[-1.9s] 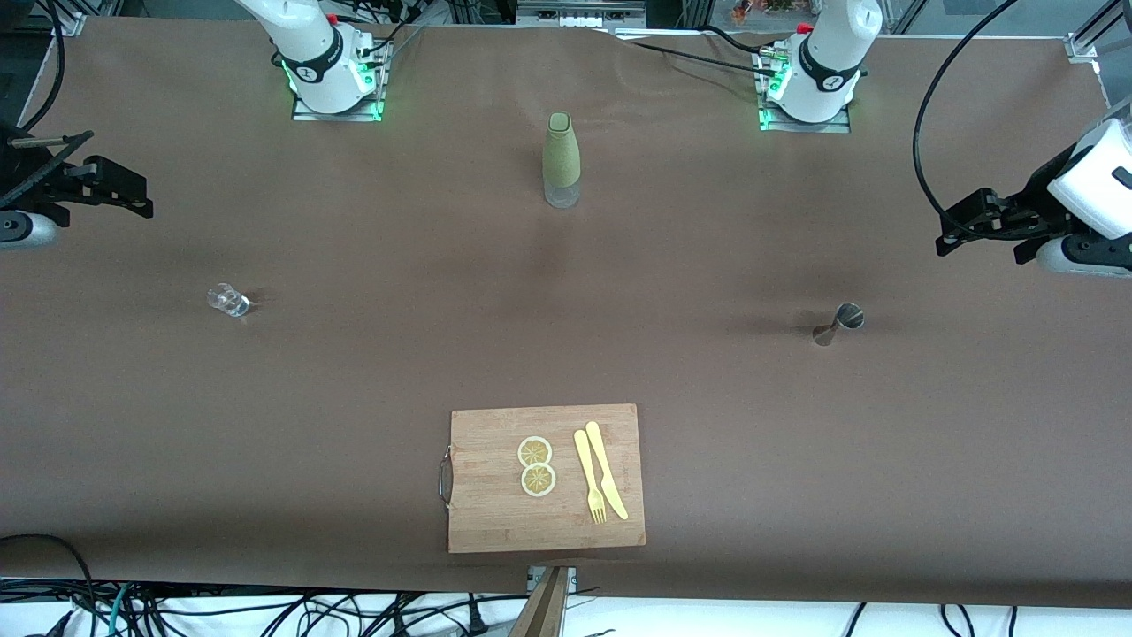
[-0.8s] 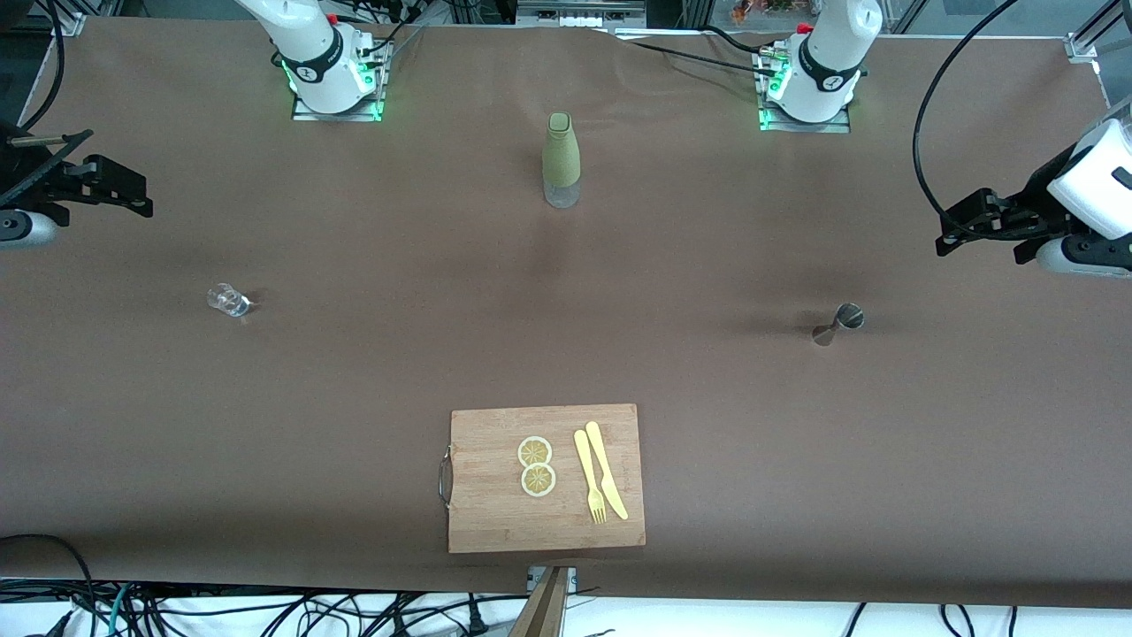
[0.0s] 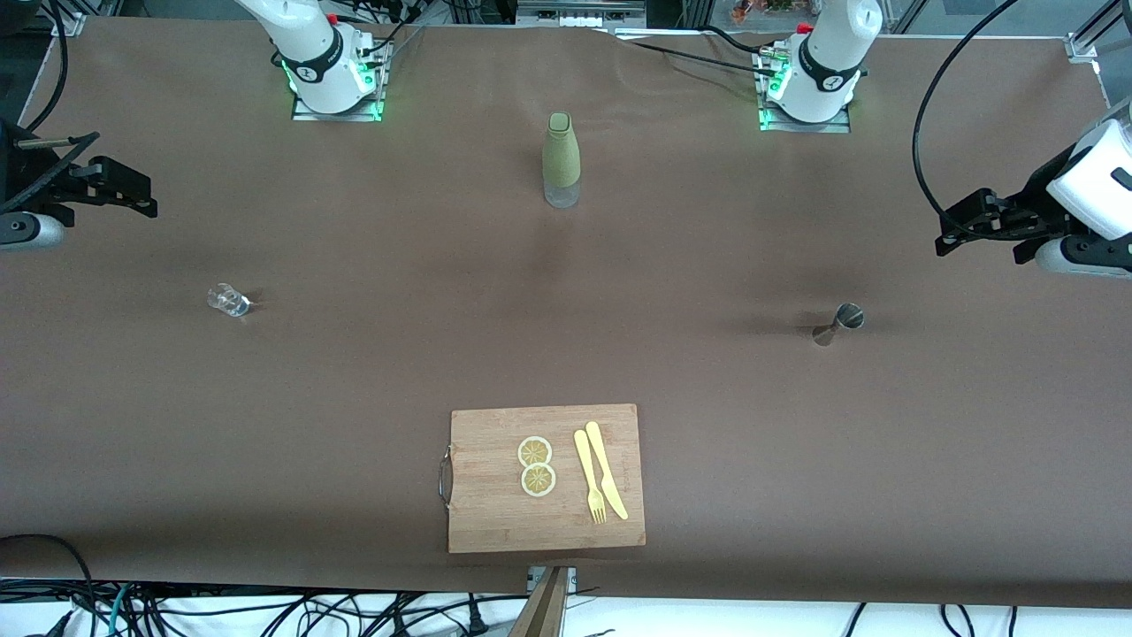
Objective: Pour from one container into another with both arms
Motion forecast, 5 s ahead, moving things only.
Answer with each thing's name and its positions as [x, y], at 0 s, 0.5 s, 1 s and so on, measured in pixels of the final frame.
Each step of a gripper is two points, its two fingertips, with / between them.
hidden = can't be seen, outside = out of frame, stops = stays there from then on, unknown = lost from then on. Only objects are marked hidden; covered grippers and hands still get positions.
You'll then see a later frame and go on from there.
robot's left gripper: [941, 248]/[1013, 255] [945, 249]/[1017, 254] [937, 245]/[1008, 262] [960, 246]/[1020, 285] [964, 242]/[994, 296] [934, 252]/[940, 306] [885, 266]/[886, 314] [865, 282]/[874, 327] [842, 292]/[852, 336] [834, 295]/[843, 340] [828, 294]/[836, 338]
robot's right gripper: [73, 218]/[150, 209] [75, 218]/[151, 209] [82, 219]/[158, 209] [100, 220]/[175, 208] [124, 226]/[196, 213] [127, 226]/[198, 213] [127, 226]/[198, 213] [128, 246]/[187, 210] [102, 290]/[131, 235] [125, 307]/[135, 255] [182, 303]/[184, 257]

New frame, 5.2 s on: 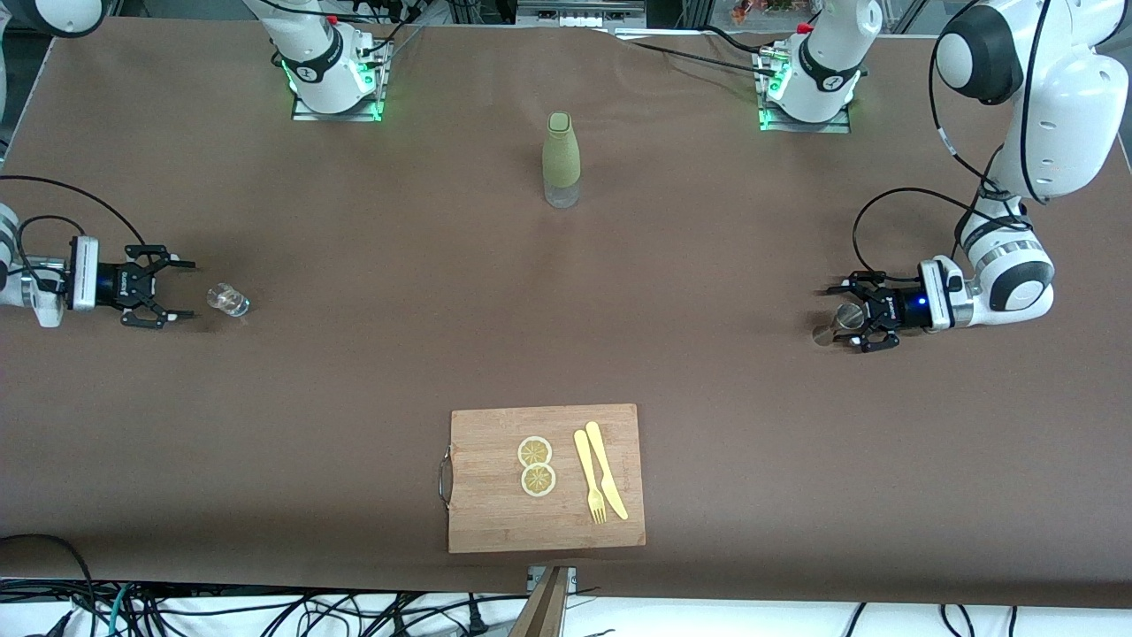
metal jigger: [838, 324] [838, 324] [838, 321] [828, 316] [767, 324] [637, 325] [575, 321] [524, 315] [499, 318] [489, 318] [480, 315]
robot's left gripper: [827, 294]/[835, 338] [823, 301]/[829, 335] [819, 310]/[822, 330] [820, 314]/[822, 325] [757, 323]/[757, 334] [626, 322]/[625, 333] [569, 322]/[568, 334] [525, 315]/[524, 326] [503, 318]/[502, 330] [494, 318]/[493, 330] [484, 315]/[483, 327]
robot's right gripper: [194, 311]/[195, 266] [216, 326]/[218, 282] [236, 329]/[237, 286] [250, 328]/[249, 285] [258, 318]/[256, 276] [257, 308]/[256, 274] [260, 302]/[258, 275] [261, 296]/[260, 277] stops

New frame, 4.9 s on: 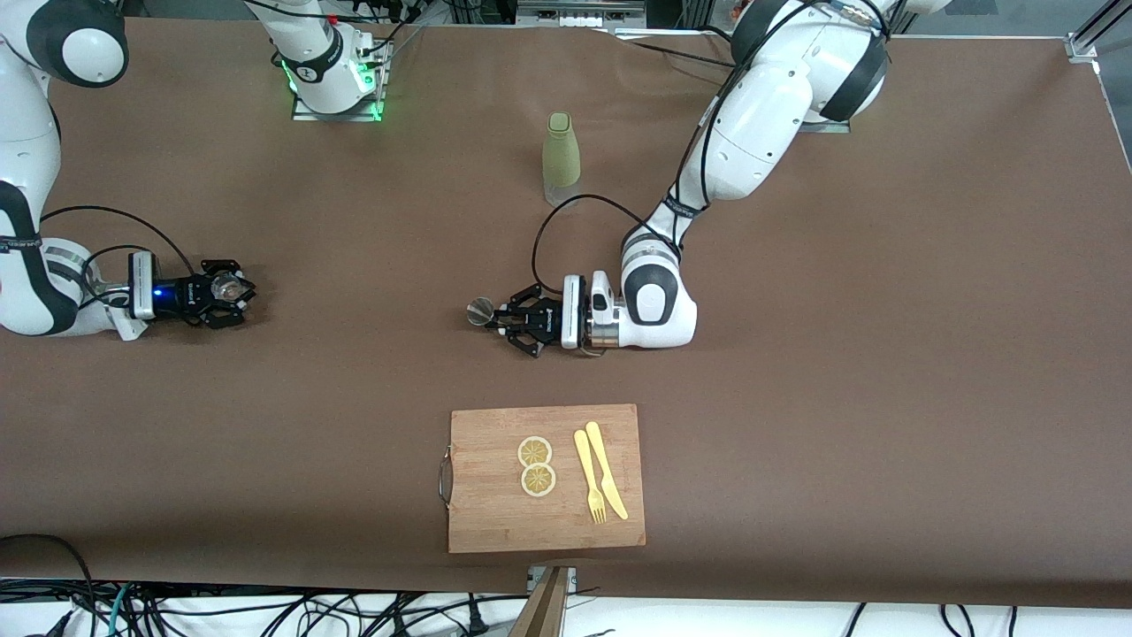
small clear glass: [232, 290] [244, 294] [280, 292] [295, 294] [310, 295] [326, 299] [341, 306] [352, 312] [364, 307] [381, 300] [387, 293]
metal jigger: [481, 315] [477, 315] [476, 311] [477, 313] [477, 315] [470, 309] [469, 308] [468, 308] [464, 306] [462, 306] [454, 303]
robot's left gripper: [485, 315]/[484, 327] [481, 315]/[481, 326] [479, 313]/[478, 324] [479, 313]/[479, 325] [481, 314]/[480, 325] [471, 307]/[471, 318] [471, 306]/[470, 317] [469, 307]/[469, 318] [465, 304]/[465, 316] [463, 305]/[463, 316] [454, 301]/[454, 313]
robot's right gripper: [262, 290]/[261, 284] [273, 291]/[272, 285] [313, 289]/[311, 282] [335, 282]/[333, 276] [343, 289]/[341, 282] [360, 296]/[358, 288] [375, 304]/[374, 296] [387, 313]/[386, 305] [398, 306]/[397, 298] [413, 300]/[412, 292] [417, 289]/[416, 281]

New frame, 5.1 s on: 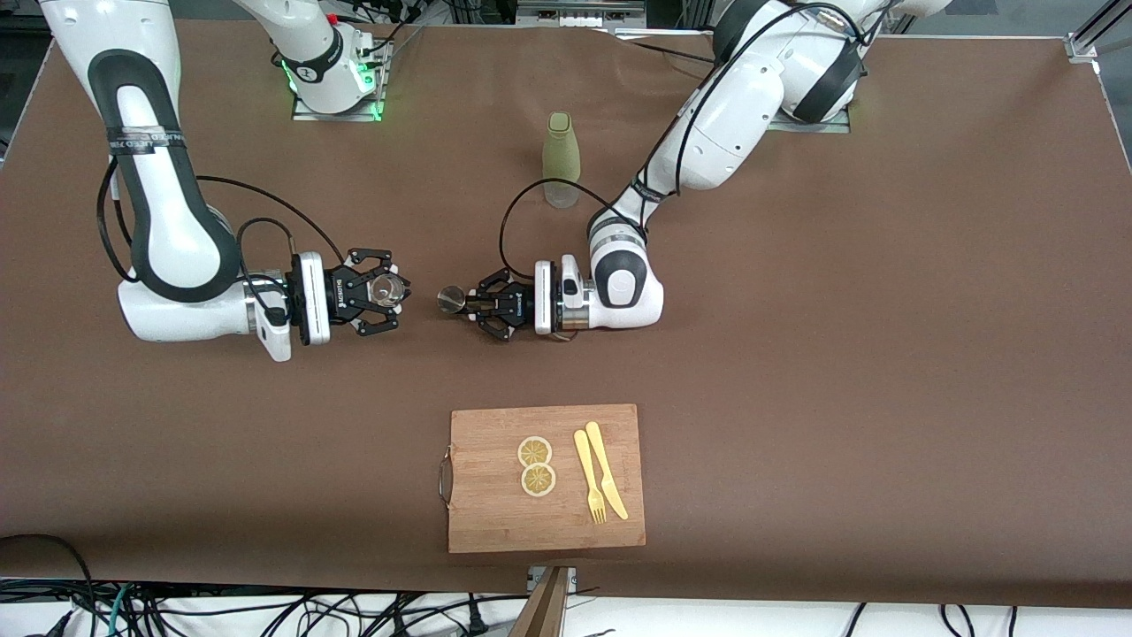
small clear glass: [387, 292] [412, 288] [414, 286] [410, 273] [405, 265] [402, 262] [402, 261] [405, 256] [406, 256] [406, 260] [405, 265]
robot's right gripper: [418, 290]/[418, 281] [442, 288]/[441, 280] [444, 286]/[443, 278] [441, 273]/[440, 265] [429, 263]/[429, 255] [429, 260]/[429, 253] [429, 259]/[428, 251] [431, 253]/[430, 245] [437, 246]/[435, 238] [436, 246]/[435, 239] [431, 262]/[431, 253]

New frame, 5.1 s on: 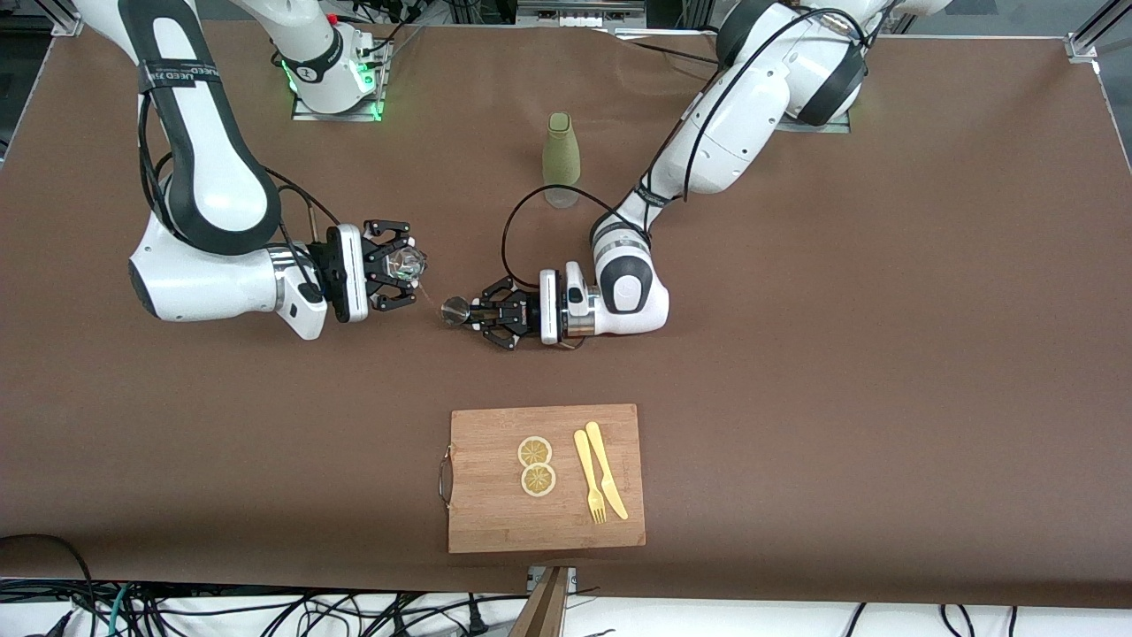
small clear glass: [405, 265] [413, 267] [418, 267] [421, 266] [422, 268] [398, 279] [361, 296] [313, 306] [262, 315] [261, 320] [271, 324]
metal jigger: [456, 313] [454, 311] [453, 310] [453, 310] [453, 309] [453, 308] [454, 308] [470, 314] [488, 321] [602, 323] [735, 324]
robot's left gripper: [457, 311]/[457, 322] [456, 309]/[456, 321] [454, 307]/[454, 318] [454, 306]/[454, 318] [454, 306]/[454, 318] [454, 306]/[454, 318] [455, 306]/[455, 318] [461, 312]/[462, 323] [483, 321]/[484, 333] [584, 327]/[583, 339] [724, 321]/[723, 332]
robot's right gripper: [431, 263]/[431, 255] [436, 264]/[435, 256] [442, 262]/[442, 254] [445, 261]/[445, 253] [445, 261]/[445, 253] [441, 270]/[442, 262] [402, 296]/[403, 287] [326, 308]/[326, 299] [290, 317]/[289, 309] [299, 323]/[298, 315] [302, 324]/[301, 318]

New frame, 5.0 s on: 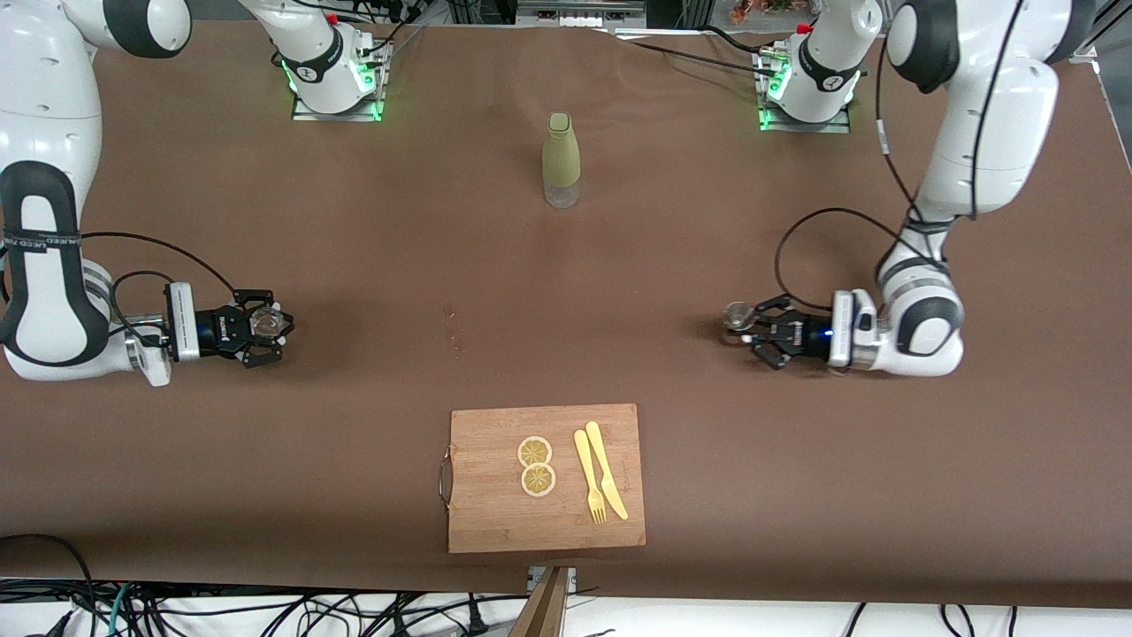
metal jigger: [734, 324] [828, 304] [862, 287] stops
robot's left gripper: [723, 321]/[722, 332] [822, 302]/[823, 313] [854, 282]/[854, 292] [854, 287]/[854, 297] [855, 292]/[855, 301] [859, 285]/[860, 312] [900, 277]/[893, 320] [924, 284]/[913, 329] [935, 276]/[944, 314] [929, 272]/[973, 308] [971, 261]/[1031, 280]
robot's right gripper: [302, 324]/[301, 318] [313, 317]/[312, 311] [318, 311]/[316, 304] [313, 309]/[312, 303] [314, 308]/[312, 302] [312, 310]/[310, 299] [308, 313]/[305, 295] [304, 321]/[298, 289] [296, 319]/[288, 278] [265, 319]/[256, 277] [238, 348]/[234, 306]

